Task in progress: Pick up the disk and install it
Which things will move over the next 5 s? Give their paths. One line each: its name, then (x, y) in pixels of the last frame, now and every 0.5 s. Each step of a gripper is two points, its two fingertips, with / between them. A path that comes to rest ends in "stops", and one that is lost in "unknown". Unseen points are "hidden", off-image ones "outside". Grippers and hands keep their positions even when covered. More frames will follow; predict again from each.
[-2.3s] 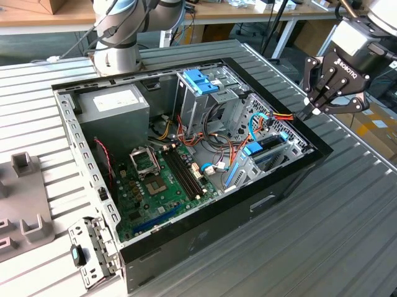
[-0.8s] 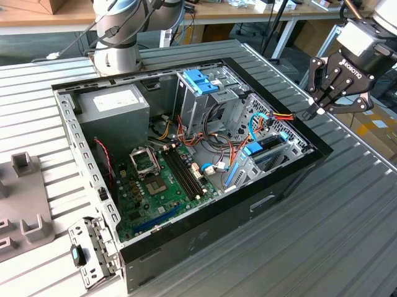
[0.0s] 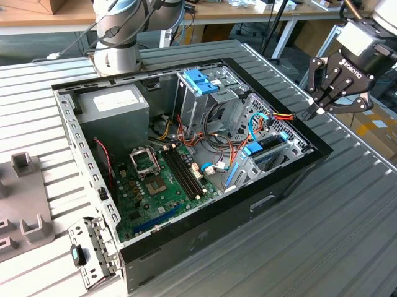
gripper: (308, 115)/(309, 116) (307, 114)/(307, 114) (305, 111)/(305, 111) stops

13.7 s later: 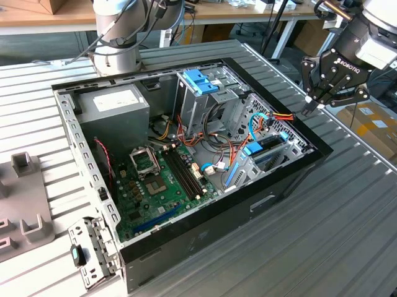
gripper: (306, 111)/(306, 111) (306, 111)/(306, 111) (301, 108)/(312, 114) (299, 107)/(314, 115) (300, 106)/(315, 115) (301, 106)/(316, 114) (303, 106)/(317, 114) stops

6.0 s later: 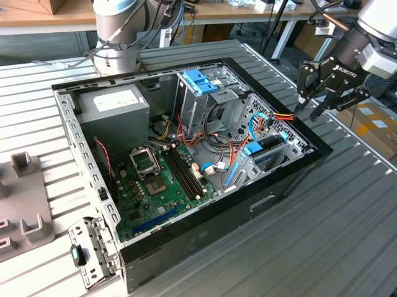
gripper: (299, 110)/(313, 116) (296, 110)/(310, 116) (294, 112)/(308, 117) (293, 113)/(307, 118) (292, 114)/(306, 118) (291, 114)/(305, 119) (291, 115)/(304, 119) (292, 115)/(303, 119) (296, 117)/(299, 118) stops

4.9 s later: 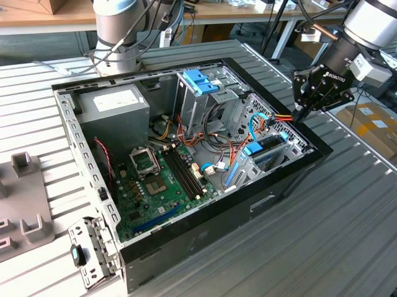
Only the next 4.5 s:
multicolored power cable: (276, 119) (279, 113) (279, 110) (277, 111) (275, 112) (273, 113) (270, 114) (268, 115) (266, 116) (264, 116)
gripper: (296, 117)/(299, 118) (303, 105)/(306, 106) (302, 105)/(305, 106) (299, 106)/(302, 108) (297, 108)/(301, 109) (295, 109)/(299, 110) (293, 110)/(296, 111) (290, 112)/(294, 113) (288, 113)/(292, 114) (286, 113)/(290, 115)

